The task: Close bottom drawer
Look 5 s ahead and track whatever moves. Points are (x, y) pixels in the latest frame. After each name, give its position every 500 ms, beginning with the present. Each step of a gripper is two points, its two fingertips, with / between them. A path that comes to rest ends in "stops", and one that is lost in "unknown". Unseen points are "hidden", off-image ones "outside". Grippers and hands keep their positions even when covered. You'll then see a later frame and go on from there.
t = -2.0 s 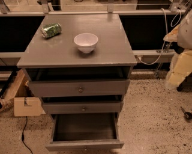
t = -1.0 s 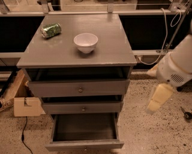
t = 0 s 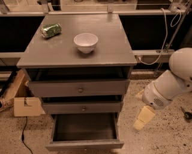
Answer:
robot gripper with yellow fingers: (135, 96)/(135, 131) (130, 110)/(131, 141) (122, 123)/(124, 152) (120, 131)/(123, 153) (119, 134)/(122, 153) (116, 136)/(122, 153) (111, 140)/(122, 153) (108, 148)/(117, 153) (109, 153)/(113, 153) (110, 153)/(112, 153) (110, 151)/(111, 152)

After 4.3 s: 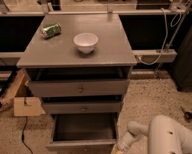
gray wooden drawer with knob: (85, 132) (85, 131) (85, 131) (85, 130) (85, 130) (85, 129) (85, 128) (85, 125) (85, 124) (85, 122) (85, 121)
robot gripper with yellow fingers: (111, 153)/(112, 153) (110, 152)/(111, 153) (109, 150)/(111, 152) (109, 149)/(110, 151) (107, 147)/(108, 149) (105, 144)/(105, 146) (103, 141)/(104, 143) (102, 139)/(103, 141) (102, 136)/(102, 138) (101, 132)/(101, 134) (100, 128)/(100, 130)

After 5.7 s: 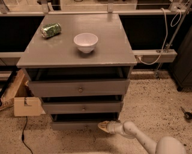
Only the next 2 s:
robot gripper with yellow fingers: (98, 125)/(98, 126) (97, 123)/(97, 125) (96, 121)/(96, 122) (96, 121)/(97, 123) (98, 122)/(98, 124)

